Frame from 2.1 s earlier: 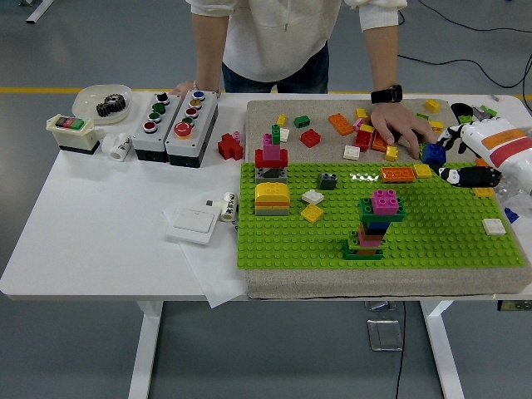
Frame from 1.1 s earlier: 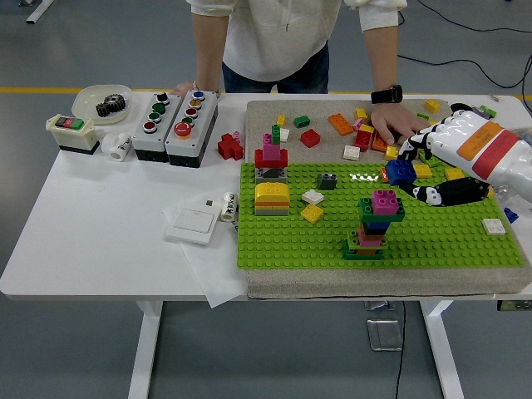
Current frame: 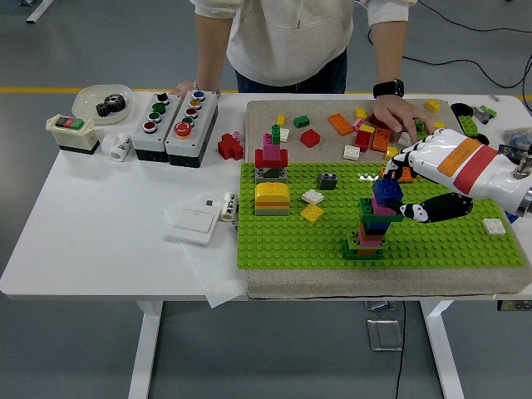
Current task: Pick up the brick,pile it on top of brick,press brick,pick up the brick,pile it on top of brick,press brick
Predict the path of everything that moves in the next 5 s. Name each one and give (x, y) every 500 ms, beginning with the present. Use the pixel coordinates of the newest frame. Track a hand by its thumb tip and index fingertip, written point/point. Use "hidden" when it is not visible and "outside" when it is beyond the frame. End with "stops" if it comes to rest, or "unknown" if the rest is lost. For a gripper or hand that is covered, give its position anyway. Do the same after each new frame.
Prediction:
flat lime green brick: (421, 135) (431, 109) (401, 62) (357, 42) hidden hidden hidden hidden hidden hidden (335, 22)
human hand with bead bracelet on the left: (209, 101)/(177, 98) (209, 101)/(177, 98) (209, 101)/(177, 98) (206, 100)/(178, 98) (199, 97)/(179, 97) (293, 34)/(291, 46) outside outside outside (317, 6)/(314, 17) (333, 18)/(334, 32)
human hand with black watch on the right: (399, 130)/(415, 144) (411, 97)/(424, 110) (389, 59)/(399, 58) (350, 40)/(357, 37) outside outside outside outside outside outside (341, 15)/(340, 29)

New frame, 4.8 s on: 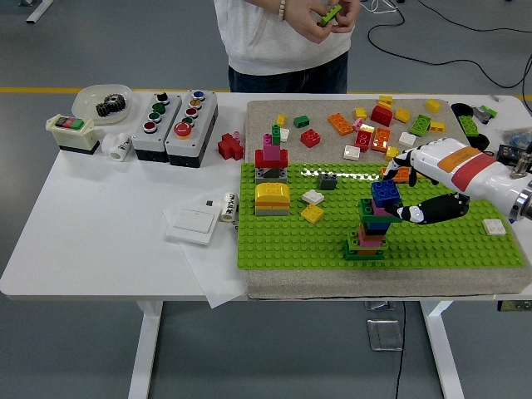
flat lime green brick: (330, 15) (341, 30) (337, 42) (323, 47) (318, 48) (319, 42) (319, 40) (318, 41) (317, 43) stops
white and black robot hand: (387, 208)/(385, 179) (390, 207)/(386, 178) (393, 206)/(384, 156) (382, 206)/(370, 148) (373, 209)/(370, 177) (367, 214)/(365, 188) (373, 210)/(371, 187) (377, 208)/(376, 187) (380, 208)/(381, 190) stops
human hand with bead bracelet on the left: (327, 12)/(331, 26) (340, 24)/(339, 40) (337, 35)/(333, 51) (322, 42)/(320, 57) (316, 49)/(313, 61) (315, 43)/(313, 55) (316, 41)/(312, 54) (314, 42)/(311, 54) (313, 45)/(310, 56) stops
human hand with black watch on the right: (334, 7)/(337, 19) (348, 25)/(344, 40) (343, 35)/(338, 50) (328, 38)/(325, 53) (324, 38)/(324, 54) (329, 36)/(322, 50) (331, 37)/(325, 48) (330, 38)/(326, 48) (329, 39)/(325, 50) stops

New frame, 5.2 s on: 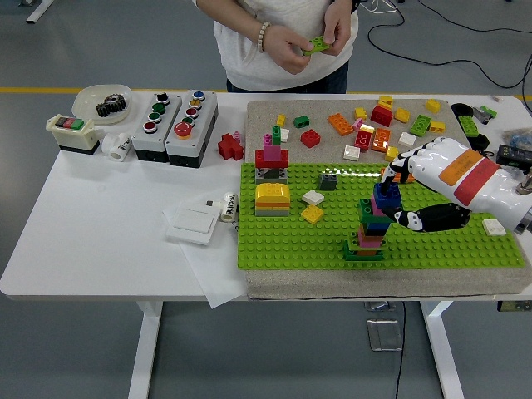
flat lime green brick: (316, 46) (320, 64) (327, 96) (320, 127) stops
white and black robot hand: (382, 210)/(383, 193) (383, 211)/(384, 193) (383, 212)/(384, 194) (383, 212)/(385, 194) (383, 211)/(385, 192) (386, 197)/(389, 178) (413, 155)/(416, 133) (472, 86)/(474, 57) (513, 86)/(522, 45) (530, 122)/(513, 63) (527, 78)/(488, 80)
human hand with bead bracelet on the left: (312, 47)/(309, 58) (293, 54)/(294, 64) (256, 59)/(260, 67) (183, 44)/(181, 50) (106, 23)/(102, 23) outside outside outside outside outside outside
human hand with black watch on the right: (327, 42)/(323, 52) (330, 58)/(330, 67) (325, 79)/(327, 87) (249, 73)/(244, 82) (82, 40)/(83, 47) (0, 55)/(0, 58) outside outside outside outside outside

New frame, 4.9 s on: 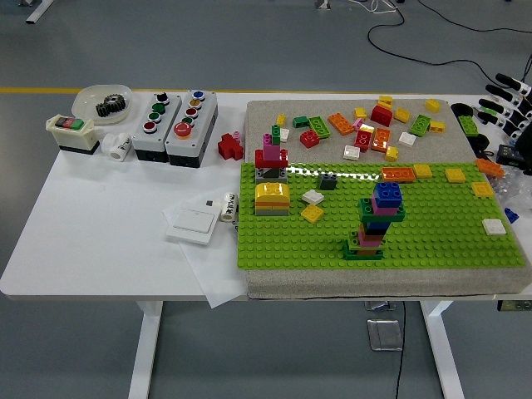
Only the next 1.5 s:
white and black robot hand: (530, 79)/(497, 76) (515, 84)/(469, 93) (512, 93)/(471, 101) (515, 94)/(478, 101)

